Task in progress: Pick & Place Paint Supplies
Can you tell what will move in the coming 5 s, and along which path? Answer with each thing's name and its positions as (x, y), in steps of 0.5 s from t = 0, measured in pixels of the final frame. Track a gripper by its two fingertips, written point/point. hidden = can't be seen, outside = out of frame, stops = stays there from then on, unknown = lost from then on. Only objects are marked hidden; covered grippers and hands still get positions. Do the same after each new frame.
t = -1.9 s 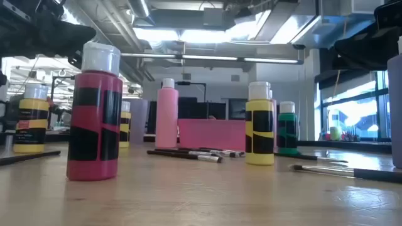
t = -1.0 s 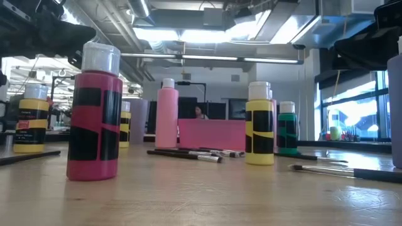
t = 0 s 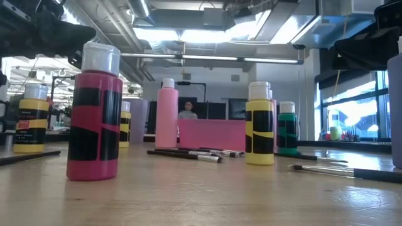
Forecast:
robot's right gripper: (337, 47)/(334, 47) (341, 26)/(338, 27) (321, 26)/(318, 29) (291, 24)/(294, 35) (268, 18)/(277, 26) (250, 48)/(261, 54) (254, 78)/(266, 81) (261, 83)/(274, 86) (260, 95)/(273, 97) stops

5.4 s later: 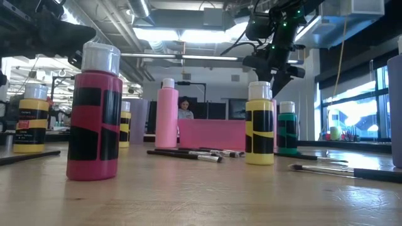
coral pink paint bottle: (268, 120) (269, 120) (270, 120) (258, 100) (241, 81) (233, 92) (230, 117) (232, 120) stops
robot's right gripper: (260, 96)/(270, 97) (262, 96)/(269, 97) (264, 96)/(270, 97) (258, 82)/(264, 83) (244, 49)/(250, 52) (231, 77)/(237, 79) (229, 97)/(235, 98) (231, 100)/(237, 101) (231, 100)/(237, 101) (224, 98)/(236, 101) (223, 82)/(237, 86)

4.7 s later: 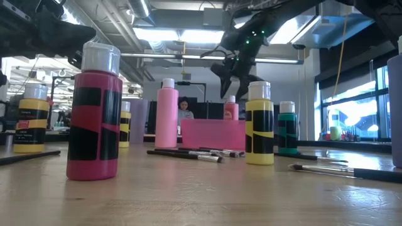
robot's right gripper: (221, 96)/(234, 99) (224, 72)/(237, 78) (246, 63)/(258, 71) (269, 71)/(272, 79) (285, 66)/(285, 76) (283, 77)/(289, 85) (283, 92)/(290, 96) (281, 106)/(286, 108) (287, 121)/(291, 120) (284, 130)/(288, 128) (285, 130)/(288, 129)

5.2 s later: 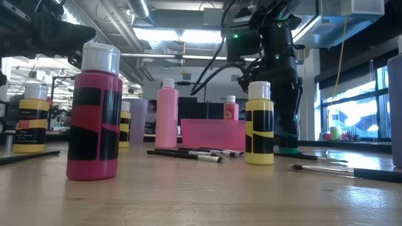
green paint bottle: (288, 129) (278, 103) (245, 65) (237, 80) (238, 97) (238, 114) (237, 122) (237, 123) (236, 117) (237, 114) (240, 121)
black paintbrush: (327, 154) (324, 154) (322, 154) (311, 154) (307, 154) (302, 154) stops
robot's right gripper: (286, 129)/(288, 128) (278, 99)/(280, 100) (240, 61)/(244, 64) (233, 86)/(239, 88) (232, 109)/(239, 110) (233, 112)/(239, 113) (232, 120)/(239, 120) (232, 120)/(239, 121) (233, 116)/(239, 116) (235, 111)/(242, 112) (237, 121)/(244, 121)

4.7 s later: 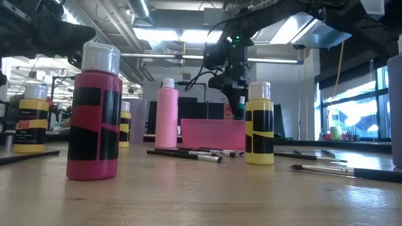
green paint bottle: (239, 116) (240, 124) (240, 129) (240, 130) (239, 131) stops
robot's right gripper: (236, 114)/(243, 114) (237, 123)/(244, 123) (237, 129)/(245, 129) (237, 129)/(244, 129) (235, 129)/(244, 129) (233, 129)/(243, 129) (233, 129)/(243, 129) (234, 124)/(243, 125) (223, 105)/(233, 106) (218, 74)/(227, 77) (223, 24)/(230, 25)

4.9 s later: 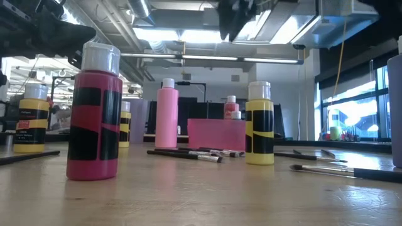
robot's left gripper: (94, 33)/(94, 32) (94, 33)/(94, 33) (94, 33)/(94, 32) (94, 33)/(94, 32) (94, 33)/(94, 32) (97, 34)/(96, 34) (98, 36)/(98, 35) (98, 35)/(98, 34) (94, 8)/(94, 8) (104, 3)/(104, 3) (123, 1)/(123, 0)
robot's right gripper: (223, 39)/(231, 40) outside outside outside (298, 30)/(308, 31) (283, 23)/(290, 24) outside (246, 25)/(242, 34) (249, 22)/(243, 32) (249, 24)/(244, 33) (252, 19)/(245, 30)

